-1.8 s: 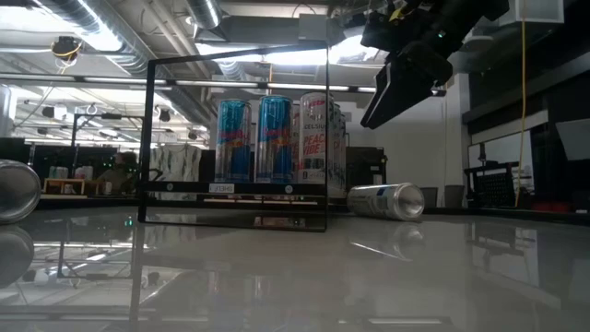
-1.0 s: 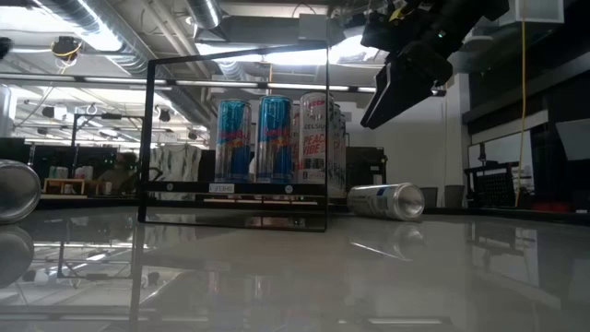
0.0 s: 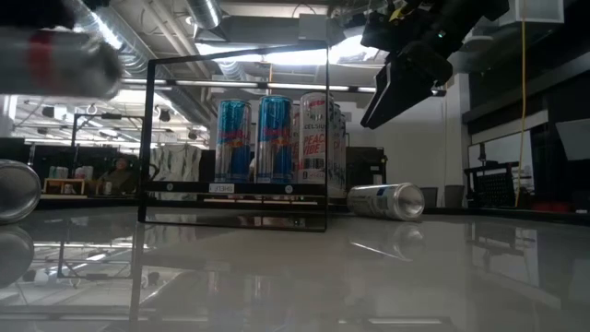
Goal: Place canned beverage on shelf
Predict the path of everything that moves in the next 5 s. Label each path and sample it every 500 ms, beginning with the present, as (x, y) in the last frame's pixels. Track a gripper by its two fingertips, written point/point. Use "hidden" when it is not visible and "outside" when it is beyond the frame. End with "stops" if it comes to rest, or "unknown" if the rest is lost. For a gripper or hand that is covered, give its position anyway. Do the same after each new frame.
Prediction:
white Celsius can: (39, 63) (70, 61) (48, 21) (57, 34) (66, 47) (52, 61) (22, 76) (21, 79) (21, 91) (24, 102) (36, 114)
robot's left gripper: outside (26, 67)/outside outside (25, 28)/(30, 3) (52, 36)/(75, 14) outside outside/(7, 16) outside/(38, 29) outside/(40, 44) outside/(52, 63) (15, 60)/(74, 79)

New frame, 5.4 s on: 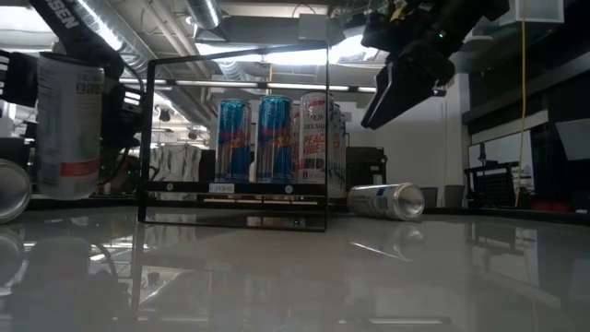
white Celsius can: (68, 126) (63, 138) (55, 143) (53, 144) (57, 144) (47, 143) (44, 142) stops
robot's left gripper: (45, 75)/(96, 91) (35, 81)/(97, 102) (27, 85)/(92, 106) (21, 89)/(89, 106) (30, 82)/(97, 95) (16, 93)/(86, 100) (10, 95)/(81, 98) (3, 92)/(77, 96) (2, 92)/(76, 96) (2, 92)/(76, 96) outside/(93, 89)

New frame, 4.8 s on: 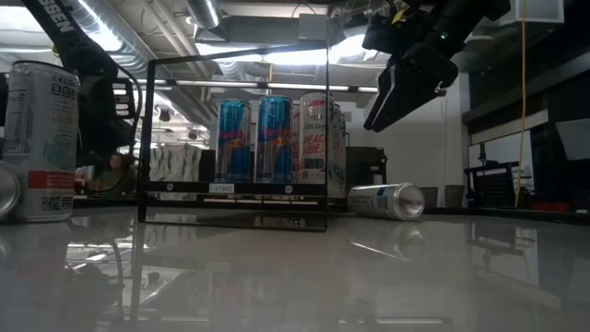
robot's left gripper: (1, 92)/(80, 95) (7, 87)/(100, 75) (7, 52)/(100, 43) (53, 58)/(117, 37) (115, 80)/(150, 48) (155, 69)/(175, 27) (150, 48)/outside (152, 23)/outside (138, 55)/outside (72, 73)/(81, 35) (58, 81)/(51, 53)

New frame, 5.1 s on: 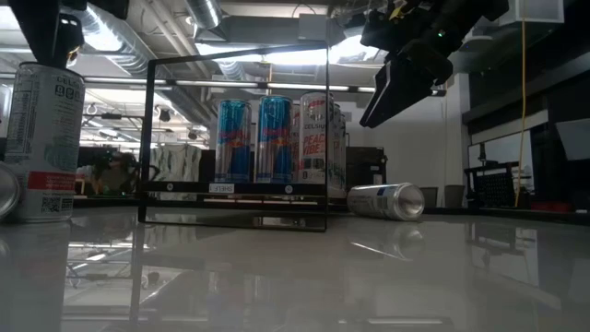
white Celsius can: (44, 143) (44, 143) (44, 143) (44, 143) (44, 143) (46, 143) (68, 148) stops
robot's left gripper: (58, 85)/(46, 59) (84, 90)/(38, 71) (84, 90)/(35, 70) (83, 91)/(36, 71) (78, 109)/(31, 92) (71, 107)/(53, 97) (67, 110)/(94, 108) (59, 115)/(97, 121) (60, 115)/(100, 122) (53, 115)/(100, 123) (69, 119)/(90, 120)

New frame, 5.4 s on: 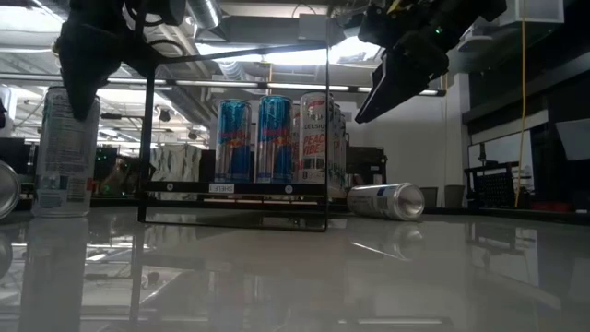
white Celsius can: (66, 152) (66, 152) (66, 152) (65, 152) (79, 153) (79, 153) (75, 153) (67, 152) stops
robot's left gripper: (79, 121)/(80, 117) (80, 121)/(78, 116) (76, 119)/(72, 114) (62, 115)/(95, 119) (67, 116)/(108, 121) (65, 118)/(110, 122) (73, 120)/(107, 121) (94, 124)/(84, 116) (92, 123)/(87, 116) (90, 124)/(85, 117) (54, 134)/(46, 123)

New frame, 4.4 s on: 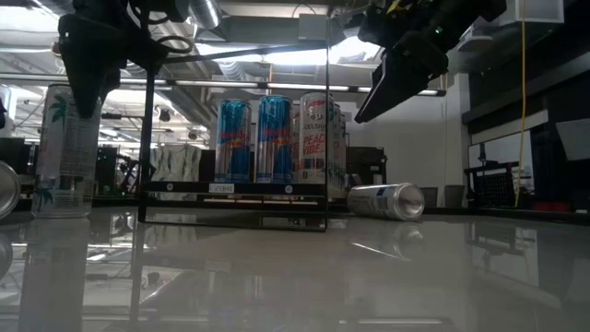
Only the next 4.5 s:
white Celsius can: (67, 152) (66, 152) (66, 152) (66, 152) (88, 154) (100, 157) (100, 157) (104, 157) (107, 157) (110, 157)
robot's left gripper: (92, 123)/(87, 116) (53, 134)/(45, 123) (56, 135)/(46, 124) (58, 134)/(58, 129) (69, 136)/(99, 137) (74, 138)/(120, 142) (74, 139)/(120, 142) (80, 140)/(126, 142) (85, 141)/(122, 141) (77, 139)/(113, 139)

